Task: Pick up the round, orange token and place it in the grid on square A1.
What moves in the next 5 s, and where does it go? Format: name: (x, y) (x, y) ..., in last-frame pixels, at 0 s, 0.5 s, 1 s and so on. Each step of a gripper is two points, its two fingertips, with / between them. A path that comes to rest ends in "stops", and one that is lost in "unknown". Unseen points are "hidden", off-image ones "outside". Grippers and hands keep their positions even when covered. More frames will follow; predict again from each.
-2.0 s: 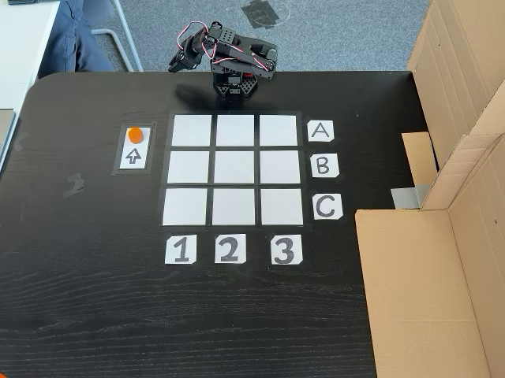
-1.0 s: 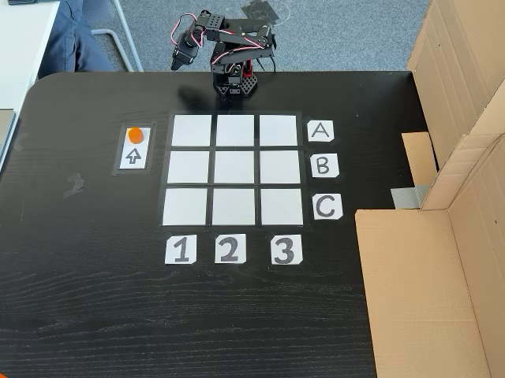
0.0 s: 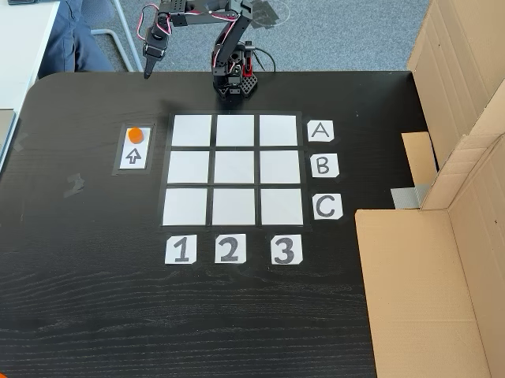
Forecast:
round orange token: (136, 135) (136, 135) (136, 135) (136, 135) (136, 135) (136, 135) (136, 135) (135, 135) (135, 135) (135, 131) (138, 110)
gripper: (148, 67)/(145, 78) (135, 87)/(133, 103) (136, 104)/(135, 122) (132, 116)/(131, 133) (132, 122)/(133, 140) (131, 126)/(132, 144) (135, 131)/(137, 149) (137, 132)/(139, 150) (137, 134)/(137, 142) (133, 132)/(134, 140) (125, 107)/(125, 116)

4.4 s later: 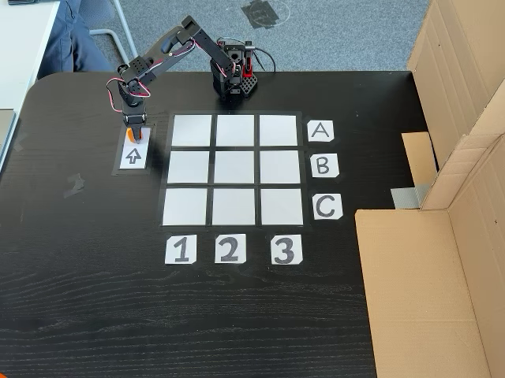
round orange token: (135, 135) (138, 114) (140, 93) (160, 91) (182, 105) (189, 115) (188, 121) (190, 123) stops
gripper: (136, 133)/(137, 141) (125, 112)/(125, 121) (133, 88)/(132, 96) (165, 91)/(166, 98) (191, 105)/(195, 112) (188, 115)/(192, 122) (187, 121)/(192, 128) (191, 123)/(196, 130) (191, 123)/(198, 133) (183, 121)/(197, 140) (142, 101)/(148, 121)

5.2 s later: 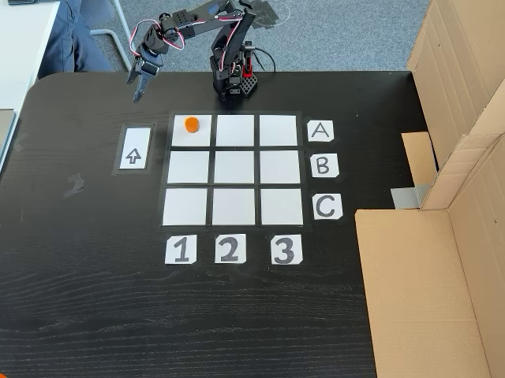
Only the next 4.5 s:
gripper: (129, 84)/(132, 105) (135, 45)/(132, 64) (165, 39)/(160, 52) (175, 64)/(171, 75) (175, 73)/(170, 83) (174, 73)/(172, 77) (172, 70)/(172, 72) stops

